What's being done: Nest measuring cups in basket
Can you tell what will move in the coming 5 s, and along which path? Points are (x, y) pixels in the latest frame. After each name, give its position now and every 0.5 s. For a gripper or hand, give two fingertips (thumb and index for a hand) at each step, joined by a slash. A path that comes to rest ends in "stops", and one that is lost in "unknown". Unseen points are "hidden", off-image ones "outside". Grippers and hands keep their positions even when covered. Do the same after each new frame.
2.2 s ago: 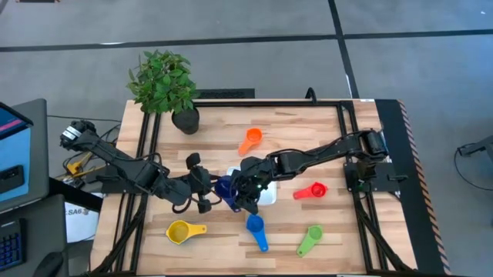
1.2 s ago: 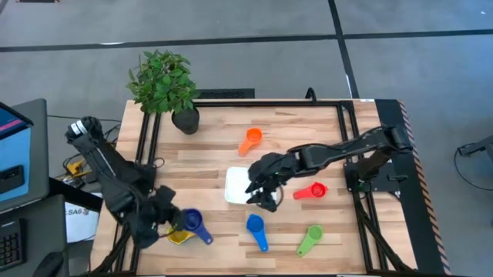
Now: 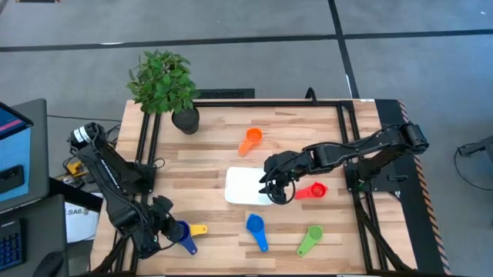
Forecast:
robot's left gripper: (173, 225)/(176, 227) (166, 223)/(171, 227) (173, 217)/(176, 221) (174, 222)/(178, 226) (190, 261)/(190, 261) (198, 237)/(198, 238) (187, 203)/(187, 203) (180, 196)/(181, 196) (181, 202)/(181, 202) (190, 207)/(190, 207) (198, 208)/(198, 208)
robot's right gripper: (259, 193)/(260, 183) (259, 194)/(260, 184) (259, 194)/(260, 184) (259, 194)/(260, 184) (261, 194)/(262, 184) (262, 193)/(263, 183) (248, 207)/(248, 197) (230, 217)/(229, 213) (221, 218)/(221, 217) (214, 229)/(214, 229) (209, 234)/(209, 234)

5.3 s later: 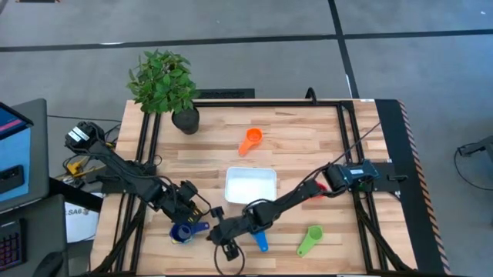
robot's left gripper: (198, 208)/(198, 208) (196, 208)/(196, 208) (200, 216)/(200, 216) (200, 215)/(200, 215) (207, 190)/(207, 190) (222, 158)/(222, 158) (249, 139)/(252, 146) (260, 123)/(262, 129) (261, 122)/(261, 128) stops
robot's right gripper: (207, 240)/(207, 240) (203, 235)/(203, 235) (201, 227)/(201, 227) (206, 231)/(205, 230) (218, 219)/(216, 215) (255, 169)/(256, 166) (295, 163)/(297, 161) (312, 143)/(315, 141) (313, 141)/(316, 140) (307, 134)/(310, 133) (304, 141)/(306, 140)

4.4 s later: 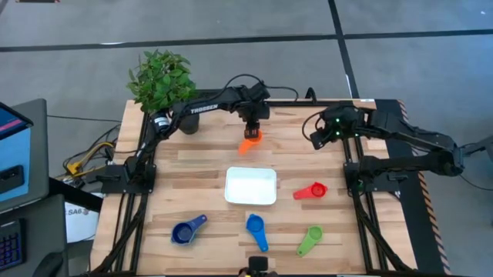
orange measuring cup: (250, 141) (250, 141) (250, 140) (250, 138) (257, 144) (255, 170) (244, 202) (225, 238) (225, 193) (232, 179) (238, 177)
robot's left gripper: (259, 121)/(259, 126) (258, 122)/(258, 128) (256, 124)/(256, 129) (255, 126)/(255, 126) (257, 131)/(258, 131) (251, 158)/(251, 158) (223, 192)/(224, 192) (206, 220)/(206, 220) (213, 182)/(213, 182) (233, 159)/(233, 160) (234, 157)/(234, 157)
robot's right gripper: (310, 136)/(313, 135) (305, 140)/(307, 139) (303, 139)/(306, 138) (305, 135)/(308, 134) (307, 131)/(310, 129) (306, 124)/(309, 122) (306, 122)/(308, 120) (299, 130)/(301, 128) (286, 146)/(289, 145) (294, 171)/(298, 168) (292, 181)/(297, 178)

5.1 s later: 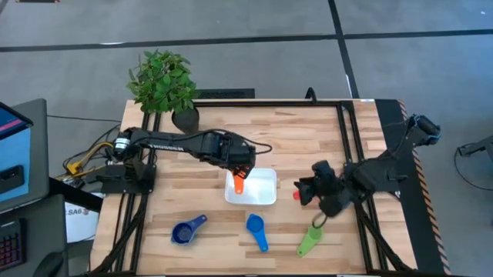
orange measuring cup: (239, 177) (246, 177) (251, 176) (251, 174) (252, 173) (255, 184) (259, 189) (261, 188) (250, 194) (230, 206) (210, 218)
robot's left gripper: (234, 159)/(234, 159) (239, 166)/(239, 166) (242, 166)/(242, 166) (242, 163)/(242, 163) (242, 162)/(242, 162) (246, 162)/(249, 164) (261, 169)/(262, 172) (261, 170)/(261, 173) (255, 170)/(255, 171) (210, 184)/(210, 184) (191, 211)/(191, 211)
robot's right gripper: (293, 182)/(299, 179) (287, 188)/(287, 184) (268, 182)/(268, 178) (260, 190)/(260, 186) (256, 190)/(256, 189) (263, 200)/(263, 200) (268, 201)/(268, 201) (273, 200)/(273, 200) (271, 196)/(271, 196) (269, 186)/(269, 184) (268, 187)/(269, 185)

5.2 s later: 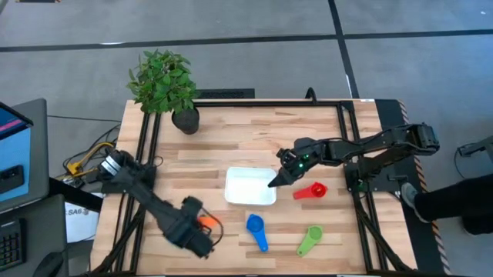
orange measuring cup: (202, 223) (195, 226) (194, 227) (196, 229) (198, 231) (200, 229) (200, 225) (204, 218) (210, 213) (221, 204) (235, 194)
human hand: outside (459, 138)/(460, 145) (431, 147)/(433, 154) (432, 111)/(434, 117) (434, 71)/(436, 77) (409, 53)/(411, 60) (404, 2)/(406, 7) outside outside outside outside
robot's left gripper: (182, 218)/(182, 218) (170, 224)/(171, 224) (171, 225)/(174, 225) (178, 223)/(183, 225) (178, 222)/(183, 225) (182, 220)/(187, 223) (180, 224)/(181, 224) (187, 223)/(187, 223) (198, 213)/(198, 213) (212, 205)/(212, 205) (227, 194)/(227, 194)
robot's right gripper: (267, 186)/(269, 185) (266, 184)/(268, 183) (266, 188)/(268, 187) (266, 194)/(268, 192) (265, 193)/(267, 191) (265, 193)/(267, 191) (265, 192)/(267, 191) (265, 191)/(267, 189) (261, 188)/(262, 186) (261, 188)/(259, 187) (251, 182)/(250, 181)

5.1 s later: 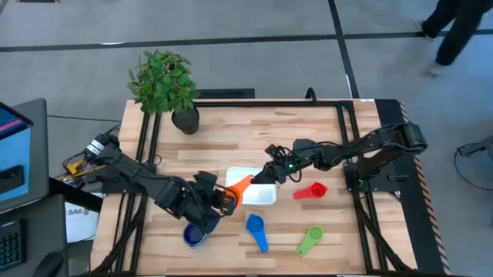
orange measuring cup: (237, 192) (241, 193) (241, 196) (227, 207) (203, 217) (199, 223) (200, 225) (200, 228) stops
robot's left gripper: (228, 194)/(228, 194) (233, 199)/(233, 199) (235, 202)/(235, 202) (221, 210)/(221, 210) (192, 220)/(192, 220) (183, 227)/(183, 227) (183, 230)/(183, 230) (178, 232)/(185, 232) (193, 217)/(199, 222) (202, 212)/(204, 217) (204, 212)/(208, 219)

